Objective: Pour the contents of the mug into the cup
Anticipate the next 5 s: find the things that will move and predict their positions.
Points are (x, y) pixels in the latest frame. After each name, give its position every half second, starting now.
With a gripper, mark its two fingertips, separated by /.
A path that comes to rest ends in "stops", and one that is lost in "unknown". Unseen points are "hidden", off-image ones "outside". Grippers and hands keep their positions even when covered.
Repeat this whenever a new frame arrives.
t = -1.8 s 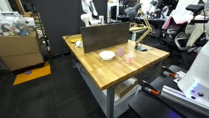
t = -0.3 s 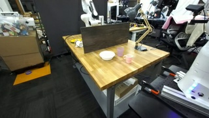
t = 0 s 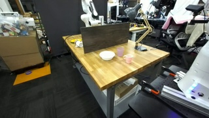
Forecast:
gripper: (166, 16)/(157, 15) (149, 15)/(144, 16) (147, 16)/(142, 18) (139, 18)/(135, 21) (133, 26)/(131, 30) (131, 27)/(129, 32) (125, 41)/(123, 45) (123, 42)/(122, 47) (125, 45)/(123, 49) (124, 51)/(122, 55) (123, 53)/(121, 57)

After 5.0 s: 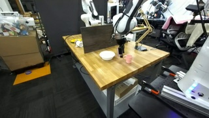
gripper: (123, 53)/(121, 57) (123, 53)/(122, 57) (123, 54)/(123, 58) (125, 54)/(124, 58) (125, 56)/(124, 60) (125, 58)/(125, 60) (125, 58)/(125, 59) (124, 57)/(124, 57) (122, 56)/(122, 57) (122, 56)/(121, 57) (126, 56)/(125, 56)

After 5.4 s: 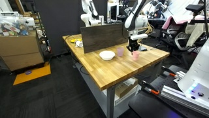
pink mug: (136, 55) (137, 56) (137, 56) (138, 55) (138, 55) (138, 53) (136, 49) (136, 48) (135, 47) (133, 45) (129, 43)
gripper: (134, 55)/(132, 55) (135, 55)/(134, 55) (136, 55)/(135, 55) (140, 55)/(138, 55) (140, 55)/(138, 54) (140, 54)/(138, 54) (138, 48)/(137, 48) (137, 47)/(136, 47) (138, 47)/(136, 47) (134, 44)/(133, 44) (131, 42)/(130, 42)

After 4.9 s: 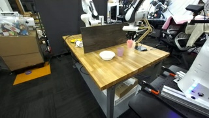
pink mug: (130, 44) (127, 43) (126, 42) (125, 41) (125, 41) (124, 41) (124, 41) (124, 40) (123, 39) (125, 40) (126, 40)
gripper: (132, 43)/(131, 42) (130, 41)/(128, 41) (129, 42)/(128, 42) (128, 39)/(126, 40) (126, 38)/(125, 39) (125, 39)/(124, 39) (125, 39)/(124, 39) (125, 38)/(124, 38) (124, 37)/(122, 37) (127, 38)/(126, 38) (126, 37)/(125, 38)

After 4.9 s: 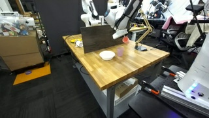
gripper: (127, 37)/(125, 38) (126, 38)/(125, 38) (125, 37)/(124, 38) (124, 38)/(123, 38) (123, 37)/(122, 38) (122, 37)/(121, 38) (122, 36)/(121, 37) (122, 35)/(121, 36) stops

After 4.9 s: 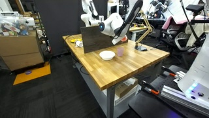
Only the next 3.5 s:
pink mug: (124, 38) (122, 39) (125, 41) (130, 44) (136, 48) (136, 50) (136, 53) (136, 55)
gripper: (123, 35)/(122, 36) (122, 35)/(121, 36) (122, 38)/(121, 39) (127, 42)/(126, 42) (137, 46)/(136, 46) (140, 53)/(138, 53) (139, 53)/(136, 53) (140, 52)/(134, 51)

